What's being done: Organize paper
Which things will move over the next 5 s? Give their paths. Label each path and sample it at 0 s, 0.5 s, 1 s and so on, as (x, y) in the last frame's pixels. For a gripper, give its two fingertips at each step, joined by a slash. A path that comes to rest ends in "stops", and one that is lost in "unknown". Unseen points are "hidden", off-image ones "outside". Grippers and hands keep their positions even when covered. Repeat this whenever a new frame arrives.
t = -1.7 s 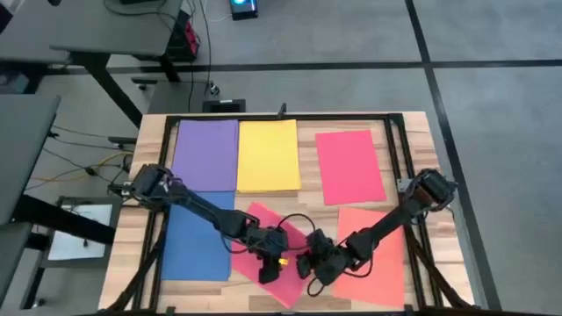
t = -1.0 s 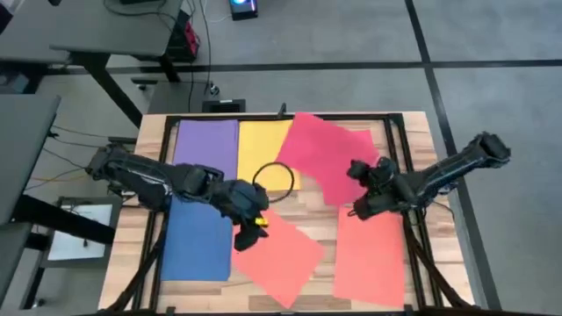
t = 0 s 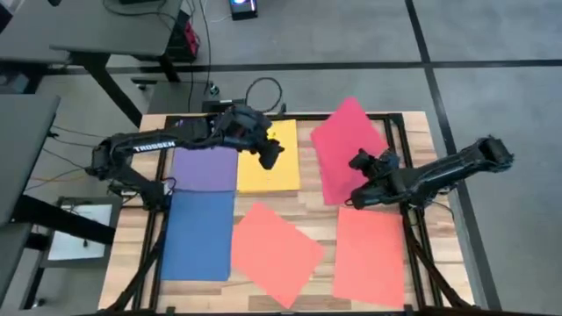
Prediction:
pink paper sheet: (350, 145) (347, 153) (343, 161) (340, 167) (341, 169) (340, 167) (341, 164) (344, 165) (352, 168) (357, 171) (357, 171)
left gripper: (274, 134)/(284, 149) (277, 142)/(284, 157) (280, 151)/(284, 166) (283, 158)/(284, 172) (282, 161)/(280, 172) (273, 163)/(267, 172) (270, 161)/(261, 171) (268, 165)/(259, 172) (266, 169)/(258, 174) stops
right gripper: (350, 162)/(350, 165) (349, 168)/(348, 171) (347, 174)/(346, 178) (347, 178)/(347, 183) (350, 171)/(349, 184) (341, 165)/(340, 179) (348, 157)/(352, 169) (325, 158)/(328, 169) (320, 154)/(323, 163) (330, 148)/(333, 155) (335, 146)/(342, 154)

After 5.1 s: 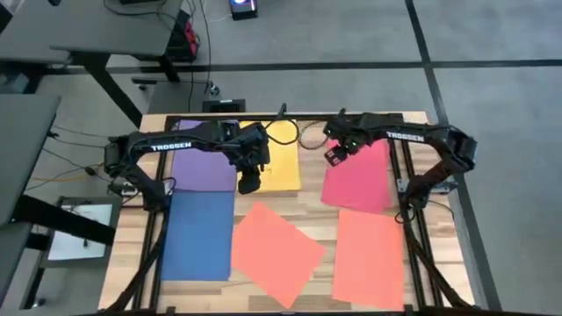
pink paper sheet: (357, 171) (357, 171) (357, 171) (357, 171) (349, 168) (325, 169) stops
pink paper stack: (357, 170) (357, 170) (357, 170) (357, 170) (350, 169) (328, 169) stops
left gripper: (266, 170)/(258, 175) (266, 162)/(258, 171) (266, 162)/(258, 171) (266, 162)/(258, 171) (269, 158)/(262, 169) (271, 156)/(265, 169) (281, 171)/(272, 180) (291, 185)/(282, 190) (300, 187)/(292, 192) (304, 195)/(295, 198) (303, 199)/(293, 200)
right gripper: (336, 146)/(343, 154) (328, 169)/(334, 179) (325, 188)/(328, 198) (322, 193)/(325, 200) (316, 182)/(318, 188) (313, 190)/(316, 196) (326, 195)/(329, 204) (335, 197)/(338, 205) (340, 197)/(342, 205) stops

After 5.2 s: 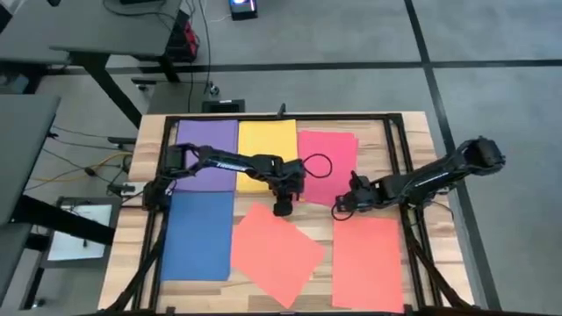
pink paper sheet: (326, 169) (326, 169) (324, 169) (323, 169) (322, 169) (322, 169) (322, 169) (323, 169) (334, 169) (340, 169) (343, 168)
pink paper stack: (328, 169) (328, 169) (327, 169) (325, 169) (325, 169) (325, 169) (325, 169) (326, 169) (337, 169) (343, 168) (346, 167)
left gripper: (303, 199)/(293, 200) (303, 199)/(293, 200) (297, 190)/(288, 194) (289, 181)/(281, 188) (286, 172)/(276, 179) (284, 164)/(275, 173) (289, 173)/(282, 181) (293, 193)/(286, 198) (287, 190)/(280, 196) stops
right gripper: (338, 198)/(341, 206) (341, 195)/(343, 203) (337, 194)/(339, 202) (333, 194)/(335, 202) (333, 192)/(335, 199) (333, 185)/(336, 194) (336, 185)/(339, 194) (329, 189)/(333, 197) (338, 192)/(342, 199) (338, 191)/(343, 197) (336, 189)/(341, 194)

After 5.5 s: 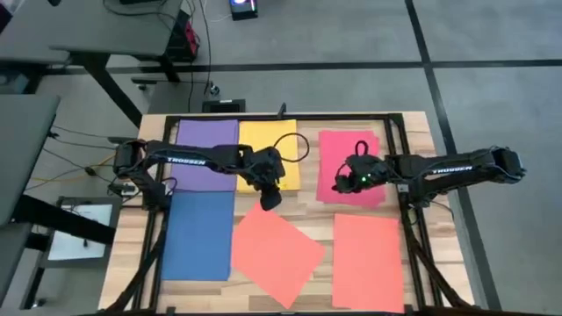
pink paper sheet: (347, 168) (347, 168) (347, 168) (347, 168) (347, 168) (347, 168) (348, 168) (350, 168) (354, 167) (358, 167) (360, 167)
left gripper: (284, 186)/(278, 194) (291, 191)/(285, 199) (306, 192)/(299, 200) (321, 192)/(314, 198) (322, 195)/(314, 200) (325, 203)/(317, 205) (324, 203)/(316, 206) (322, 202)/(314, 205) (324, 204)/(316, 206) (327, 205)/(319, 207) (330, 206)/(323, 208)
right gripper: (333, 187)/(339, 190) (337, 183)/(342, 189) (346, 185)/(351, 192) (357, 190)/(361, 197) (355, 191)/(358, 199) (346, 198)/(350, 206) stops

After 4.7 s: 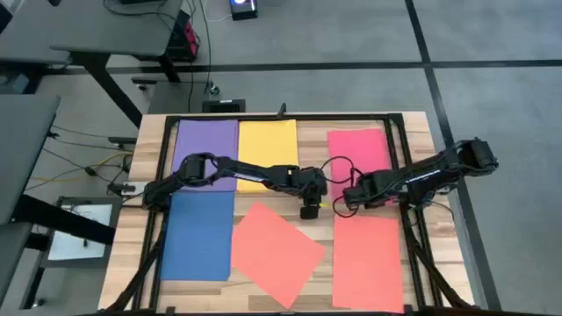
right gripper: (345, 197)/(349, 205) (344, 194)/(348, 202) (342, 194)/(346, 202) (338, 194)/(342, 202) (339, 192)/(342, 200) (338, 192)/(341, 200) (342, 191)/(345, 199) (338, 192)/(342, 200) (335, 192)/(338, 200) stops

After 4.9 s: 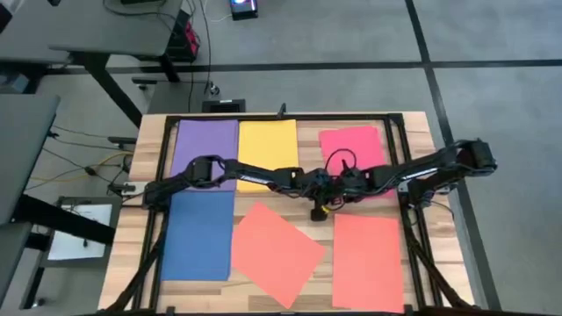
left gripper: (329, 209)/(326, 211) (332, 199)/(325, 203) (309, 179)/(299, 183) (289, 164)/(277, 170) (278, 162)/(265, 168) (277, 163)/(263, 168) (277, 161)/(263, 166) (276, 161)/(262, 166) stops
right gripper: (330, 192)/(334, 199) (338, 185)/(342, 193) (338, 164)/(345, 171) (332, 149)/(341, 154) (322, 145)/(331, 150) (326, 143)/(334, 147) stops

